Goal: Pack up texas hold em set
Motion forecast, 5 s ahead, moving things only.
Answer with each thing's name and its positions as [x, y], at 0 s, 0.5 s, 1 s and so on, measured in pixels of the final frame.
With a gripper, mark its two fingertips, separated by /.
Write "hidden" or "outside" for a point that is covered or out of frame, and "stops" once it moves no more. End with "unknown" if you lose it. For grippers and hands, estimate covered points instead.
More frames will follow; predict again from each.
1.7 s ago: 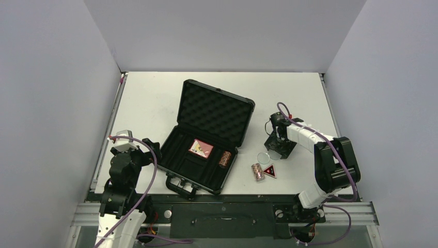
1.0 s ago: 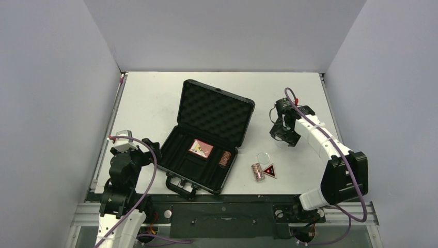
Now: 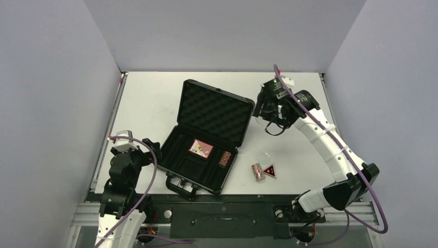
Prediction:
clear round button 1: [262, 119] [224, 129] [212, 135] [206, 140] [201, 144] stops
robot's right gripper: [256, 116]/[268, 120] [216, 128]/[228, 129] [200, 138]/[213, 137] [196, 143]/[208, 142] [195, 146]/[206, 145] [195, 150]/[206, 148] [197, 149]/[208, 147] [195, 147]/[206, 146] [195, 148]/[206, 147] [193, 149]/[206, 147] [192, 147]/[209, 145]

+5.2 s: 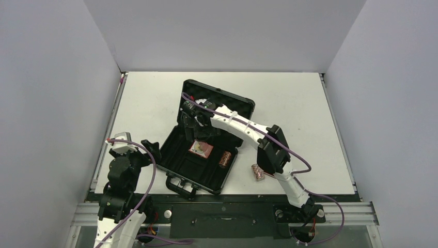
robot's right gripper: [192, 140]/[210, 138] [203, 128]/[223, 127] [231, 135]/[252, 137] [251, 146]/[270, 152] [259, 150]/[276, 158] [256, 152]/[272, 158] [255, 154]/[271, 159] [254, 155]/[269, 160] stops

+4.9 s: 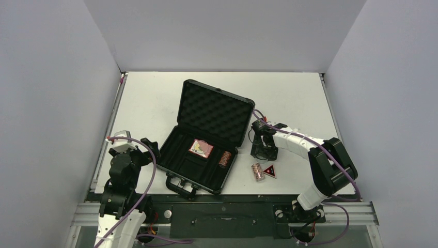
clear round button 2: [262, 158] [263, 159] [263, 160] [264, 161] [264, 160] [264, 151] [266, 142] [252, 130] [225, 130] [207, 134] [202, 141]
robot's right gripper: [256, 157]/[266, 160] [257, 158]/[267, 161] [257, 159]/[270, 162] [258, 159]/[269, 162] [258, 160]/[268, 162] [261, 152]/[272, 154] [264, 141]/[274, 144] [250, 126]/[261, 127] [219, 129]/[229, 129] [204, 132]/[215, 131] [199, 141]/[210, 139]

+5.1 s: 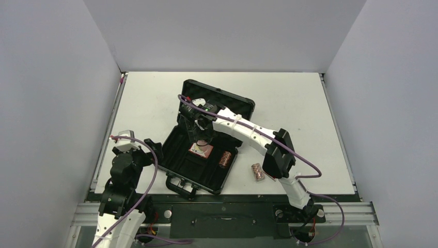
robot's right gripper: [195, 142]/[206, 140] [194, 146]/[204, 144] [196, 150]/[205, 147] [196, 149]/[206, 146] [196, 149]/[206, 146] [196, 148]/[205, 146] [195, 148]/[205, 146] [194, 148]/[207, 145] [193, 143]/[209, 140] [197, 125]/[216, 123] [226, 133]/[246, 133]

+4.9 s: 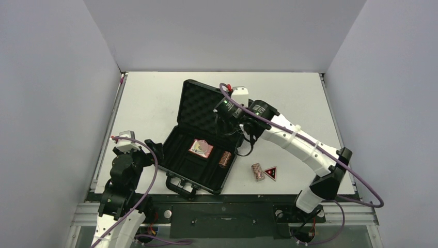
red and white chip stack: [258, 172] [258, 172] [258, 172] [258, 172] [258, 172] [259, 172] [257, 166] [252, 152] [246, 139] [240, 127] [234, 116]
robot's left gripper: [141, 147]/[160, 143] [140, 148]/[159, 143] [139, 148]/[159, 143] [139, 148]/[158, 143] [138, 148]/[158, 143] [138, 148]/[157, 143] [138, 148]/[157, 143] [138, 148]/[157, 143] [145, 143]/[165, 140] [176, 121]/[189, 121] [212, 118]/[216, 123]
robot's right gripper: [223, 131]/[242, 131] [252, 144]/[271, 149] [263, 158]/[280, 164] [248, 166]/[263, 165] [250, 170]/[263, 168] [254, 172]/[261, 171] [254, 169]/[261, 168] [246, 150]/[253, 149] [244, 136]/[251, 138] [240, 119]/[245, 121] [231, 113]/[236, 113]

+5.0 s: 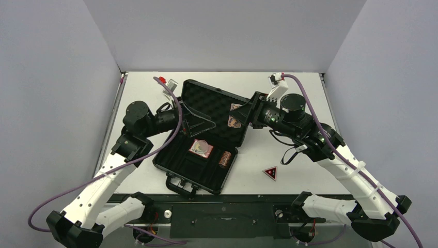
red and white chip stack: [235, 116] [230, 118] [227, 119] [227, 120] [226, 121] [225, 121] [225, 121] [224, 125] [218, 135] [215, 149] [216, 165]
robot's left gripper: [211, 118]/[215, 123] [225, 122]/[228, 127] [230, 124]/[232, 127] [228, 123]/[230, 127] [226, 123]/[229, 127] [227, 125]/[228, 126] [227, 124]/[229, 126] [225, 129]/[228, 130] [214, 138]/[219, 139] [210, 151]/[216, 153] [212, 166]/[218, 168]
robot's right gripper: [231, 113]/[236, 113] [224, 115]/[228, 114] [221, 118]/[225, 118] [221, 119]/[225, 119] [220, 120]/[224, 119] [219, 119]/[224, 119] [217, 118]/[225, 117] [226, 111]/[240, 111] [260, 107]/[276, 110] [264, 115]/[280, 118] [273, 117]/[291, 121]

